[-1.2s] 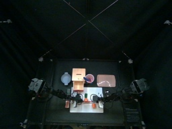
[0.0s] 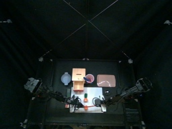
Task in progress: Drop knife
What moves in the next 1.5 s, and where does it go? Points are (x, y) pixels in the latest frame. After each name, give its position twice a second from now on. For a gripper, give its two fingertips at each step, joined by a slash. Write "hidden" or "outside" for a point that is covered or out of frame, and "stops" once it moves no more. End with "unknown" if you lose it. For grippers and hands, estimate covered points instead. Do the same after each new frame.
red plastic knife: (91, 106) (92, 105) (94, 103) (98, 99)
orange toy carrot piece: (86, 108) (89, 107) (91, 106) (93, 106)
left gripper: (84, 106)/(84, 107) (85, 105)/(84, 106) (85, 102)/(85, 105) (86, 98)/(86, 104)
right gripper: (96, 105)/(96, 106) (96, 104)/(96, 106) (99, 103)/(99, 104) (103, 101)/(103, 102)

